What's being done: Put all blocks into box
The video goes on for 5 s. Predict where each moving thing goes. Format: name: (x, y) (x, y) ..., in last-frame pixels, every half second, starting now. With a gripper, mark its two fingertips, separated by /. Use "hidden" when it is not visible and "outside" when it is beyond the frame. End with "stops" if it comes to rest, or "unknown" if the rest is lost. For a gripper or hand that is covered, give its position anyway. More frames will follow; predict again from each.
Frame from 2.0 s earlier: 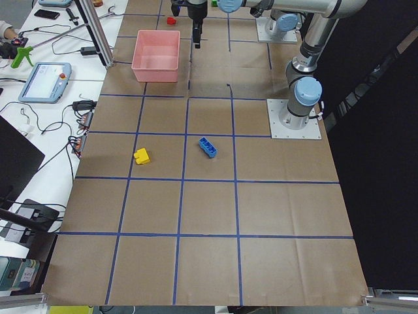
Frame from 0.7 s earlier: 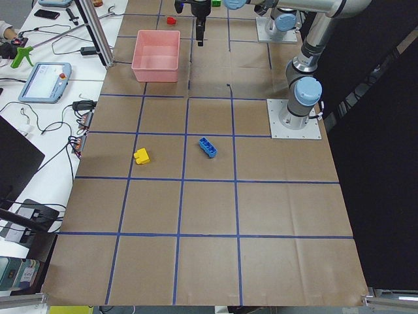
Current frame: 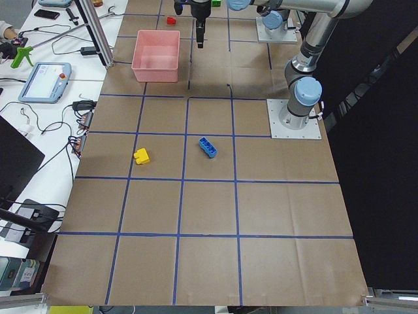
blue block: (208, 147) (208, 147) (208, 147) (208, 147) (208, 147) (208, 147) (202, 138) (191, 122) (180, 105) (172, 93) (165, 84)
robot's left gripper: (200, 48)/(202, 34) (213, 61)/(211, 46) (222, 84)/(218, 70) (220, 110)/(220, 96) (210, 130)/(220, 115) (203, 145)/(216, 134) (202, 150)/(213, 141) (201, 147)/(207, 143) (180, 115)/(186, 111) (161, 78)/(165, 74) (158, 59)/(160, 55)
robot's right gripper: outside outside outside outside outside (216, 3)/outside (214, 4)/outside (215, 4)/outside (217, 6)/outside (217, 6)/(217, 1) outside

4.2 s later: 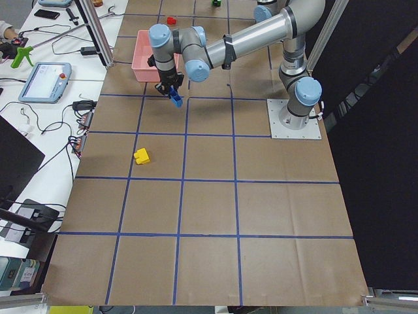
blue block: (175, 97) (169, 88) (162, 79) (156, 70) hidden hidden hidden hidden hidden (155, 69) (155, 69)
green block: (216, 3) hidden hidden hidden hidden hidden (162, 27) (162, 34) (161, 41) (160, 46) (160, 46)
robot's left gripper: (170, 96)/(175, 92) (157, 66)/(160, 62) (157, 58)/(160, 53) (153, 61)/(159, 51) (152, 77)/(162, 66) (149, 106)/(163, 95) (148, 134)/(164, 123) (146, 158)/(162, 148) (141, 159)/(158, 151) (135, 159)/(153, 154) (136, 160)/(154, 155)
robot's right gripper: (217, 6)/(217, 0) (217, 4)/outside outside outside outside (169, 18)/(170, 12) (162, 40)/(163, 34) (162, 47)/(163, 40) (158, 40)/(160, 31) (154, 19)/(157, 11) (163, 2)/outside

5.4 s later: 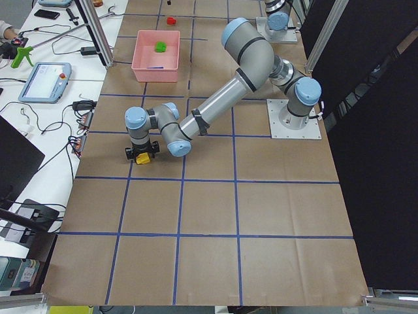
yellow block: (142, 157) (146, 143) (149, 128) (153, 99) (157, 69) (160, 57) (163, 57) stops
red block: (171, 20) (171, 20) (171, 20) hidden hidden hidden hidden hidden hidden hidden (152, 41)
robot's left gripper: (137, 160)/(154, 156) (140, 158)/(152, 155) (145, 137)/(156, 133) (150, 103)/(159, 96) (156, 72)/(160, 64) (160, 62)/(162, 53) (165, 55)/(167, 42) (175, 43)/(177, 31) (188, 29)/(190, 15) (187, 30)/(188, 16) (184, 35)/(185, 22)
robot's right gripper: (172, 8)/(173, 1) (173, 19)/(175, 12) (174, 24)/(177, 17) (174, 24)/(175, 21) (169, 16)/(170, 13) (166, 1)/outside outside (165, 5)/(166, 2) (160, 23)/(161, 20) (157, 42)/(158, 38) (155, 42)/(159, 33)

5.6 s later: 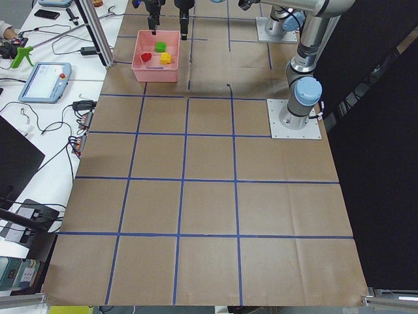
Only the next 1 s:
robot's right gripper: (158, 32)/(162, 23) (170, 8)/outside outside

